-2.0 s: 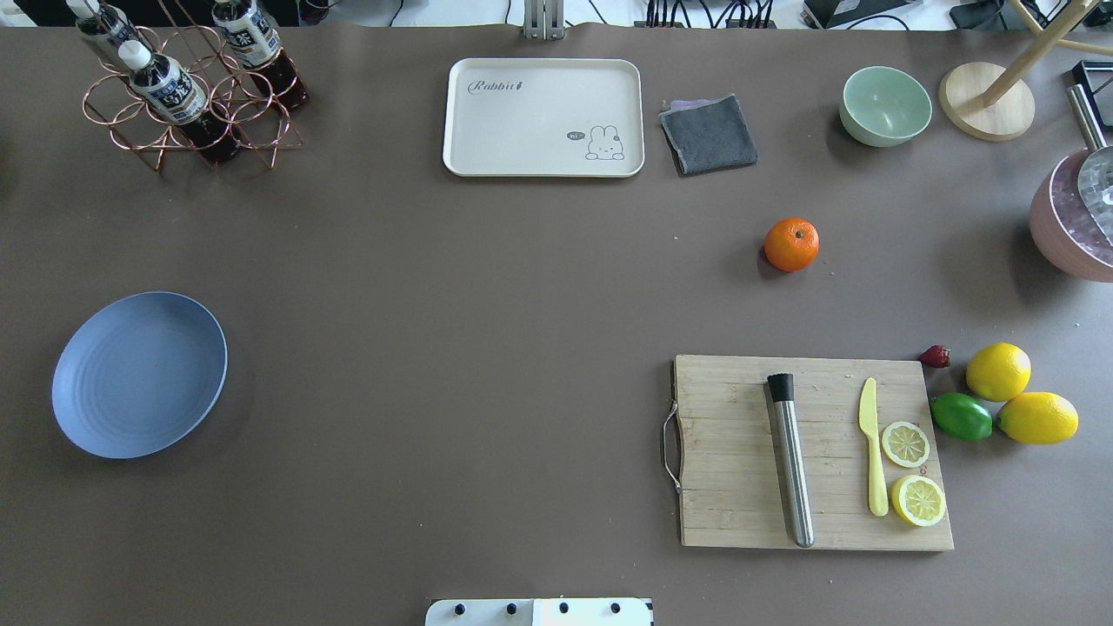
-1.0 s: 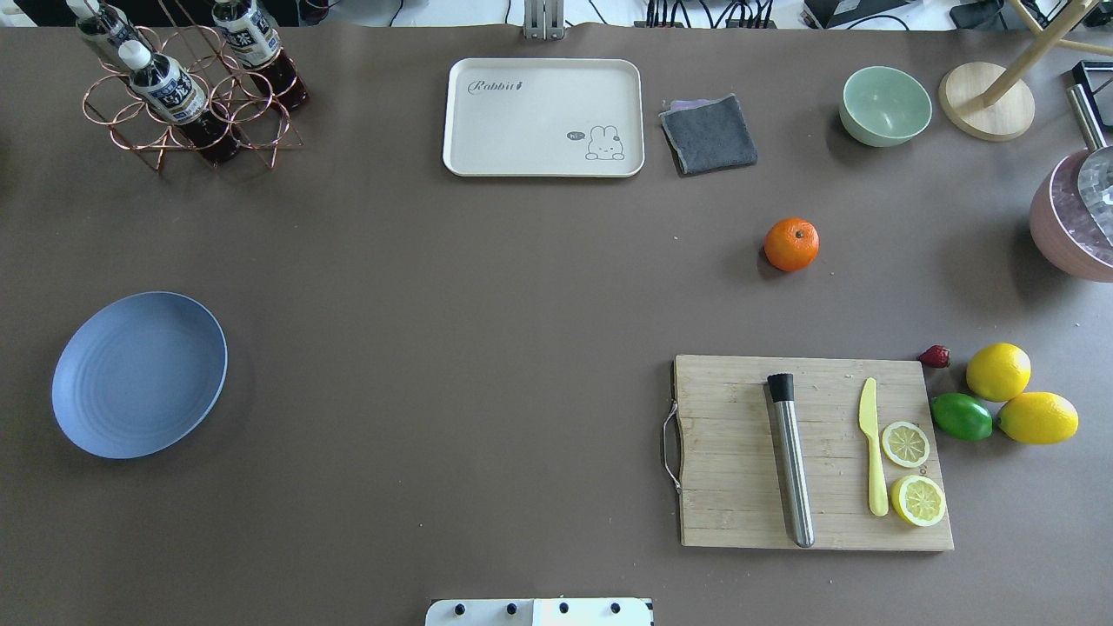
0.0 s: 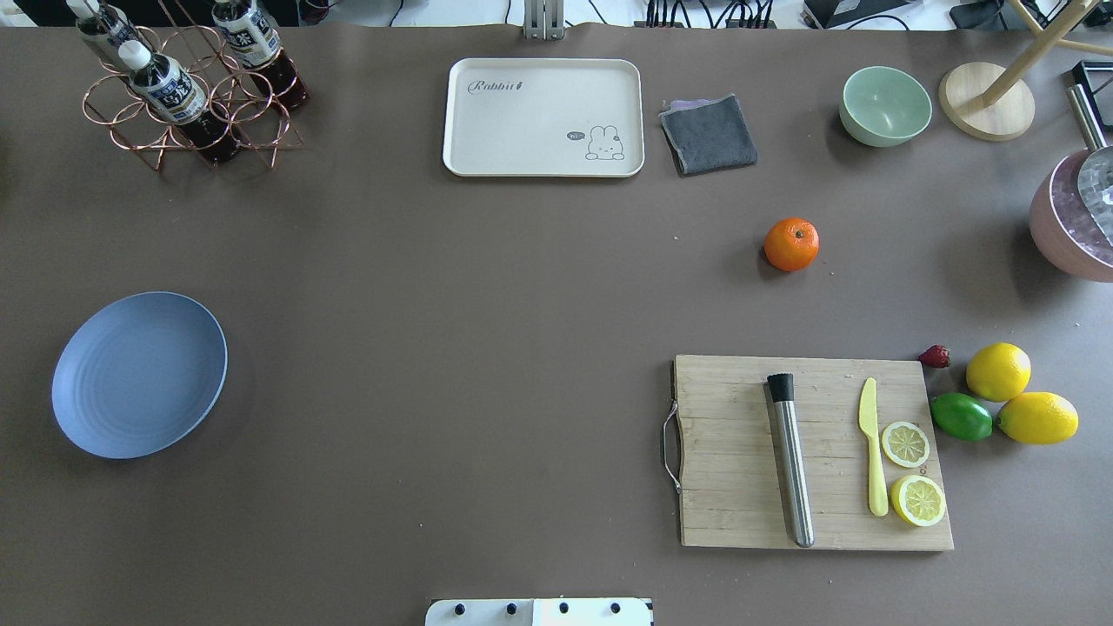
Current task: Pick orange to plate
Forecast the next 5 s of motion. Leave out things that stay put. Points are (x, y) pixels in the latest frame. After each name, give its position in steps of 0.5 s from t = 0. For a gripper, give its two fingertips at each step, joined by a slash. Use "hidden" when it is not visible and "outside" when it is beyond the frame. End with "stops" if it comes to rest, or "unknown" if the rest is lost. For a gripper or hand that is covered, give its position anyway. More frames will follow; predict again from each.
blue plate: (139, 374) (139, 374) (139, 374) (139, 374) (139, 374) (139, 374) (139, 374) (140, 374) (142, 375) (157, 352) (252, 326)
robot's left gripper: outside outside outside outside outside (17, 327)/(62, 333) (61, 351)/(98, 356) (64, 364)/(86, 368) (64, 370)/(78, 372) (77, 365)/(79, 365) (155, 295)/(157, 294)
robot's right gripper: outside outside outside outside outside (1061, 234)/outside (1033, 241)/(1101, 239) stops

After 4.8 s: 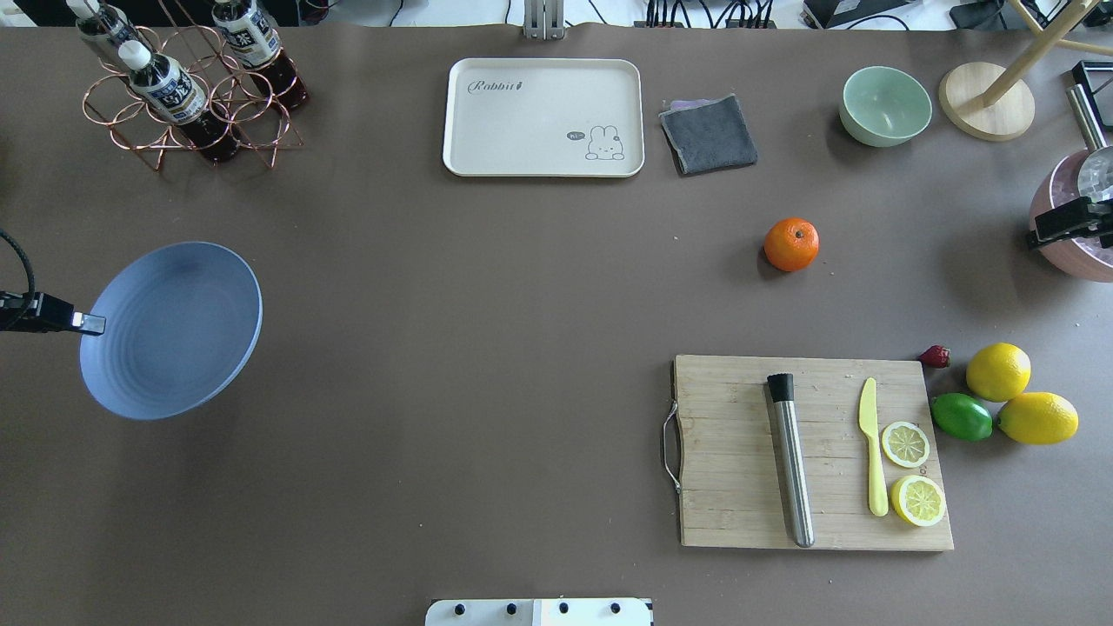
blue plate: (170, 330) (342, 320) (505, 314) (548, 328) stops
robot's left gripper: (102, 328)/(104, 327) (252, 282)/(254, 281) (425, 319)/(428, 318) (464, 330)/(472, 329) (420, 305)/(460, 298) (181, 240)/(234, 239) outside outside outside outside outside
robot's right gripper: (1031, 241)/(1100, 239) (1031, 241)/(1099, 239) (1032, 242)/(1100, 240) (1030, 243)/(1098, 240) (992, 223)/(1058, 218) (866, 211)/(931, 211) (803, 211)/(869, 211) (776, 226)/(839, 225) (771, 237)/(832, 235) (768, 248)/(827, 245) (765, 250)/(819, 247)

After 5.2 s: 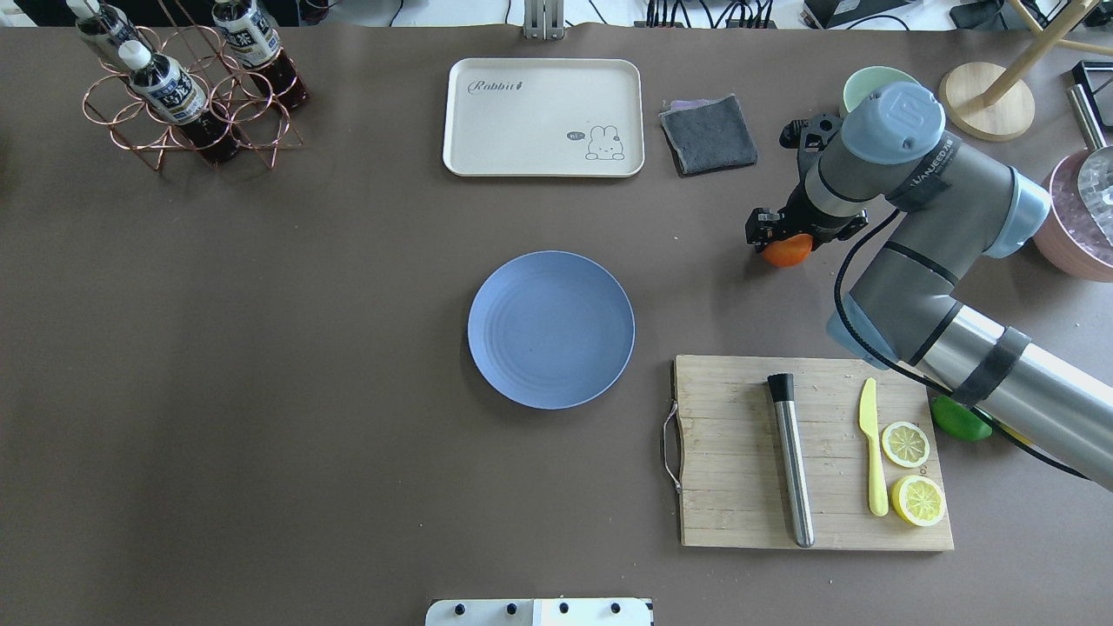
orange: (786, 240) (702, 269) (618, 298) (569, 320) (548, 326) stops
robot's right gripper: (759, 245)/(807, 243) (670, 231)/(720, 238) (571, 285)/(621, 295) (544, 323)/(594, 333) (527, 325)/(577, 336) (512, 302)/(575, 316) (625, 234)/(692, 244) (870, 181)/(946, 175) (1079, 202)/outside outside outside

